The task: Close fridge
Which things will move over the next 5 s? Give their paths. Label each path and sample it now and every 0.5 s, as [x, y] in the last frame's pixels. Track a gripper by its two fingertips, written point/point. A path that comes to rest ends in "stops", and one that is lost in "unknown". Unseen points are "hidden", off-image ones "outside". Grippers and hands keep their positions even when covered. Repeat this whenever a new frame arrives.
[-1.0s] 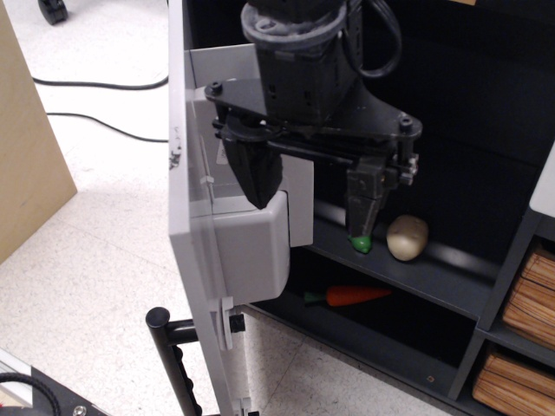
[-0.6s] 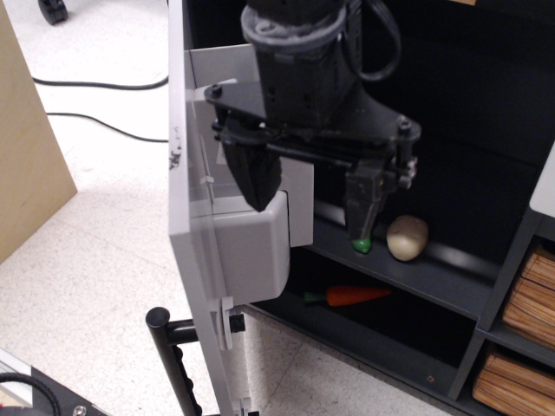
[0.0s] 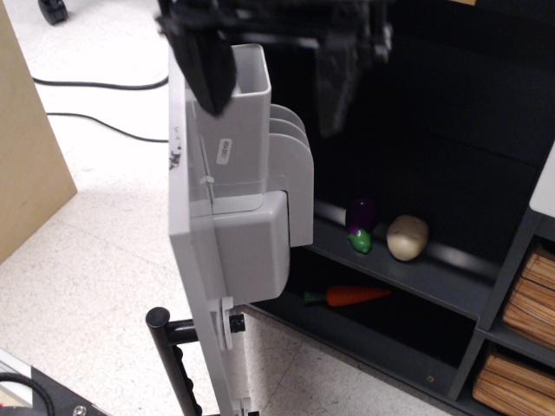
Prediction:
grey toy fridge door: [224, 212] [224, 212] [224, 212] [261, 210] [323, 206] [327, 204] [331, 203] [336, 200] [346, 193] [355, 185] [359, 181]
black robot gripper: [216, 116]/[329, 136] [131, 117]/[246, 130] [153, 155]/[259, 150] [215, 143]/[312, 133] [304, 98]/[392, 90] [283, 86]/[387, 71] [238, 159]/[337, 162] [273, 178]/[353, 194] [314, 164]/[385, 181] [334, 150]/[403, 168] [353, 151]/[422, 171]

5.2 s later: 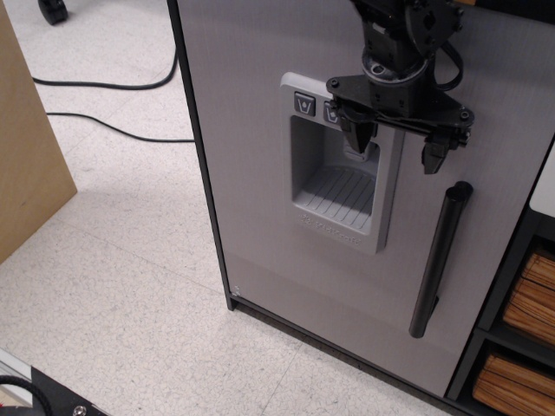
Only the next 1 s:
black robot gripper: [360, 153]/[430, 173] [362, 154]/[431, 174] [337, 169]/[408, 192]

